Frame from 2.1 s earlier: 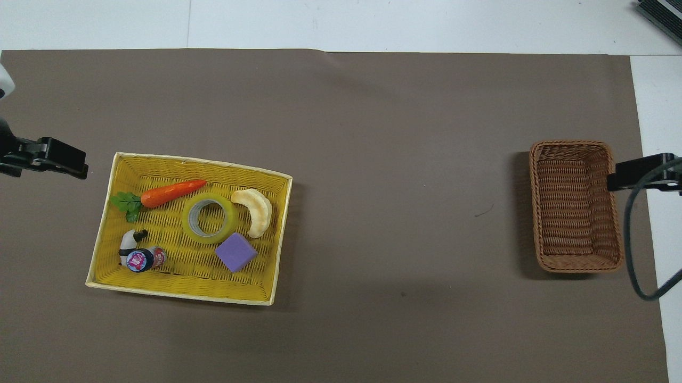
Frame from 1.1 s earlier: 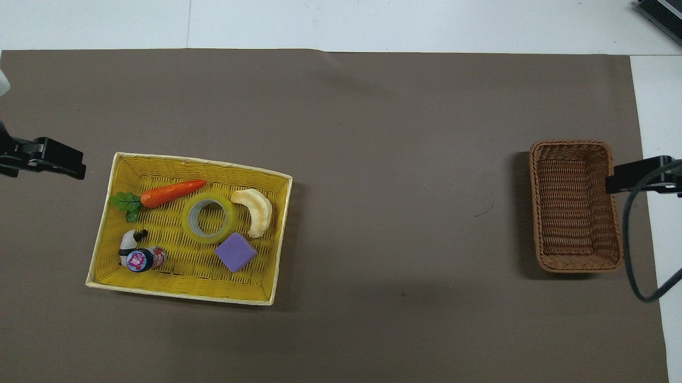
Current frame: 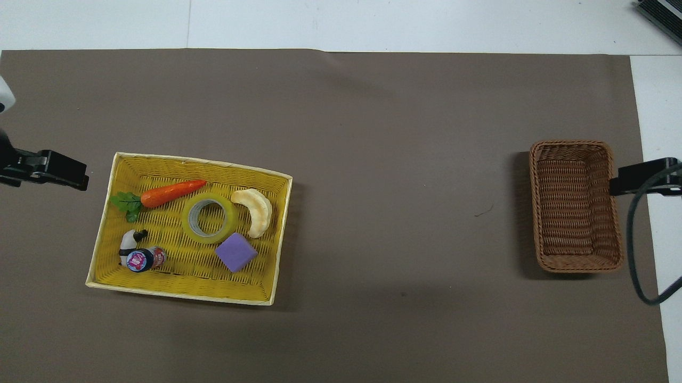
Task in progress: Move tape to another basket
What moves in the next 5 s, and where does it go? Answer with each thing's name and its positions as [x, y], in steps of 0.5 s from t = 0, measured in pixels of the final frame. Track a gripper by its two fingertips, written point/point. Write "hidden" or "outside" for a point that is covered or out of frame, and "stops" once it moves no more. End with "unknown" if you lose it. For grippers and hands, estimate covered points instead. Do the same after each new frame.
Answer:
yellow tape roll: [210, 218] [210, 218] [210, 218] [210, 218] [210, 218] [211, 217] [207, 210] [196, 198] [176, 193] [189, 200] [250, 213]
robot's left gripper: [81, 183]/[17, 180] [89, 189]/[28, 185] [126, 190]/[74, 186] [149, 200]/[101, 207] [186, 209]/[146, 222] [206, 220]/[182, 227] [196, 218]/[187, 220] [185, 206]/[176, 208] [160, 199]/[149, 201] [171, 204]/[161, 206] [249, 217]/[239, 218]
robot's right gripper: [681, 193]/[614, 188] [680, 193]/[613, 188] [680, 193]/[613, 188] [680, 193]/[613, 188] [680, 193]/[613, 188] [680, 193]/[613, 188] [680, 193]/[613, 189] [680, 194]/[613, 189] [651, 197]/[589, 193] [532, 177]/[479, 174] [431, 177]/[383, 173]

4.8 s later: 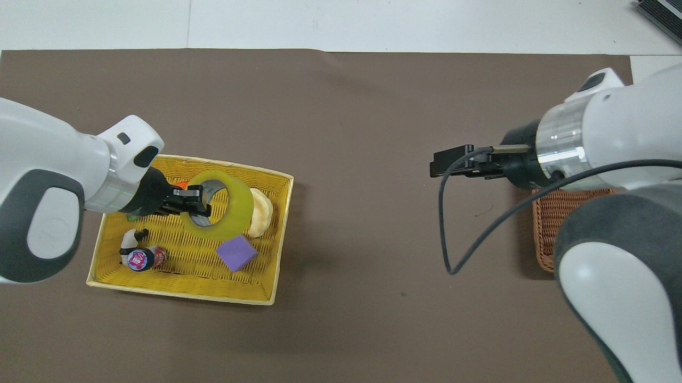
yellow tape roll: [216, 206] [284, 219] [336, 228] [347, 227] [354, 220] [366, 202] [368, 199] [368, 199] [367, 200] [375, 198] [436, 189]
robot's left gripper: [207, 209]/[197, 211] [281, 220]/[271, 221] [325, 228]/[314, 228] [333, 226]/[322, 227] [345, 213]/[322, 217] [348, 202]/[302, 215] [344, 199]/[298, 212] [344, 199]/[298, 212] [344, 199]/[298, 212] [322, 184]/[279, 203] [316, 189]/[272, 208]
robot's right gripper: [481, 173]/[431, 171] [394, 190]/[347, 186] [379, 205]/[337, 210] [377, 208]/[349, 212] [387, 208]/[364, 211] [392, 201]/[380, 202] [392, 198]/[380, 198] [392, 198]/[380, 198] [392, 198]/[380, 198] [405, 198]/[393, 199] [460, 188]/[447, 189]

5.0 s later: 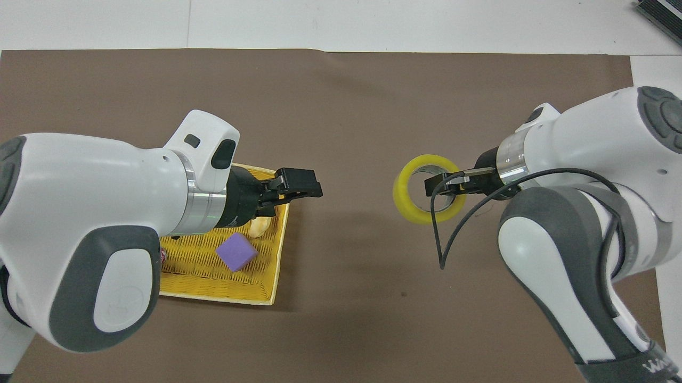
yellow tape roll: [429, 189] [540, 183] [566, 184] [566, 195] stops
robot's left gripper: [317, 188]/[274, 207] [224, 187]/[179, 199] [139, 188]/[87, 191] [104, 191]/[47, 187] [105, 184]/[48, 180] [106, 177]/[49, 174] stops
robot's right gripper: [455, 190]/[442, 190] [567, 181]/[556, 183] [583, 181]/[572, 183] [587, 188]/[572, 193] [605, 172]/[569, 180] [576, 168]/[531, 164] [554, 182]/[502, 175] [673, 189]/[603, 180] [653, 199]/[585, 196] [663, 199]/[596, 196] [679, 205]/[613, 201]

